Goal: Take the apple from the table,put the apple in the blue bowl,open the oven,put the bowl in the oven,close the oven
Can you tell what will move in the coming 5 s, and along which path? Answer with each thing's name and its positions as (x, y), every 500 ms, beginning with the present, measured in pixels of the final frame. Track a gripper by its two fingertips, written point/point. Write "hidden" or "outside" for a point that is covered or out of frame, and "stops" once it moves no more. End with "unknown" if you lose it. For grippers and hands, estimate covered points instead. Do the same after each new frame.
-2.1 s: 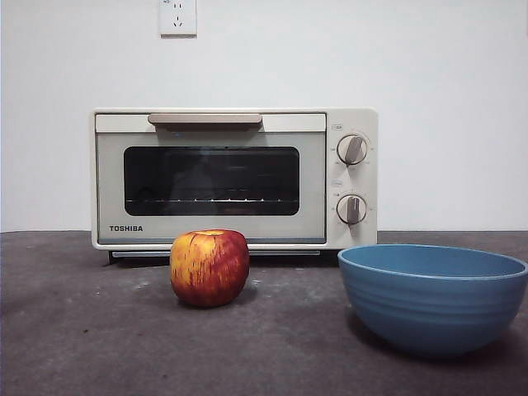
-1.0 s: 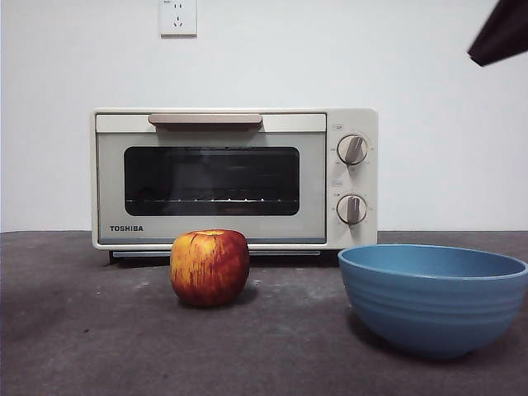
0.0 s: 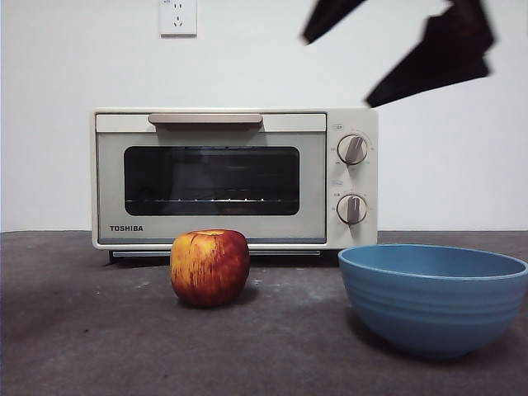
red and yellow apple: (210, 268) (210, 268) (210, 268) (216, 246) (279, 143) (387, 145) (441, 268) (440, 289) stops
left gripper: outside outside outside outside outside outside outside outside (75, 48)/(80, 41) (172, 78)/(176, 73) (192, 116)/(198, 113)
right gripper: (306, 40)/(370, 103) (190, 152)/(267, 175) (164, 245)/(242, 239) (173, 255)/(250, 239) (233, 153)/(316, 141) (335, 158)/(425, 137) (379, 278)/(472, 252) (395, 248)/(478, 229) (486, 159)/(526, 141) (526, 178)/(526, 161) (526, 175)/(526, 158)

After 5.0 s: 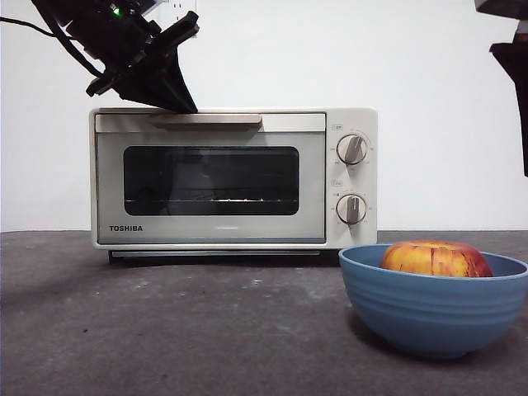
red and yellow apple: (436, 289) (436, 289) (436, 289) (436, 289) (437, 289) (436, 286) (314, 135) (248, 151) (240, 159) (241, 173) (233, 174)
blue bowl: (435, 299) (435, 299) (435, 299) (435, 299) (435, 299) (436, 296) (311, 148) (246, 160) (239, 165) (239, 178) (233, 181)
oven door with glass window: (211, 177) (206, 179) (192, 261) stops
left gripper: (191, 116)/(197, 112) (211, 125)/(217, 121) (164, 168)/(171, 164) (139, 68)/(147, 63) outside outside outside outside outside outside outside
right gripper: (526, 176)/(526, 158) (526, 171)/(526, 153) (521, 177)/(526, 161) (499, 212)/(526, 204) (484, 263)/(526, 260) (489, 284)/(520, 292) (365, 140)/(382, 144) (293, 157)/(300, 162) (277, 166)/(284, 171) (276, 176)/(285, 182) (268, 166)/(284, 174)

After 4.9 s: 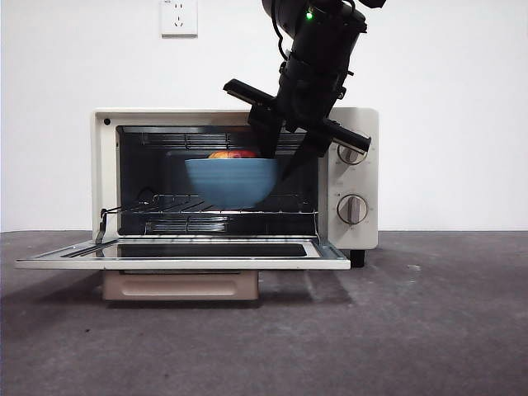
red and yellow apple: (233, 174) (233, 174) (233, 174) (233, 174) (233, 174) (233, 174) (238, 165) (240, 163) (240, 168) stops
blue bowl: (233, 181) (233, 181) (233, 181) (233, 181) (233, 181) (233, 181) (237, 173) (239, 170) (240, 174) stops
oven door with glass window: (191, 257) (191, 257) (191, 257) (191, 257) (191, 257) (191, 257) (199, 222) (208, 185) (212, 177) stops
left gripper: outside outside outside (15, 123)/(22, 116) (23, 208)/(29, 202) (40, 273)/(45, 268) (75, 255)/(79, 250) (102, 188)/(105, 183) (107, 147)/(110, 142) (64, 84)/(69, 77) (12, 29)/(19, 19)
right gripper: (266, 172)/(282, 179) (273, 145)/(291, 152) (299, 80)/(318, 84) (357, 27)/(378, 32) (439, 35)/(461, 42) outside outside outside outside outside outside

